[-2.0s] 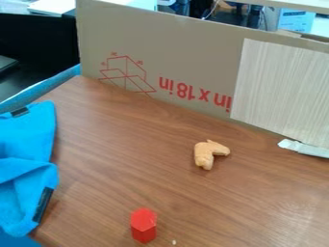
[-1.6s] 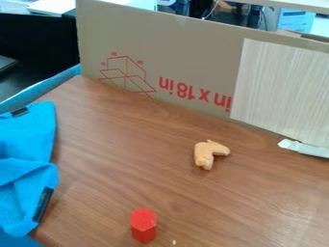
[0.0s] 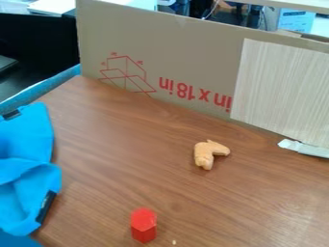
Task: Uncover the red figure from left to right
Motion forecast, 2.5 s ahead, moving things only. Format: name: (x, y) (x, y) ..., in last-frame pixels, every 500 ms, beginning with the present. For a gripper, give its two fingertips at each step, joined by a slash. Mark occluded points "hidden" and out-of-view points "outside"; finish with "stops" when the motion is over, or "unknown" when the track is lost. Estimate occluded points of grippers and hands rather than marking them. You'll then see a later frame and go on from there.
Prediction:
blue cloth: (23, 169) (26, 167) (38, 157) (63, 160) (78, 160) (85, 161)
red plush strawberry: hidden hidden (40, 139) (23, 146) (30, 146) (37, 145)
black robot gripper: outside (33, 118)/(41, 116) (84, 118)/(91, 117) (130, 134)/(137, 133) (150, 139)/(158, 138) (153, 139)/(172, 136)

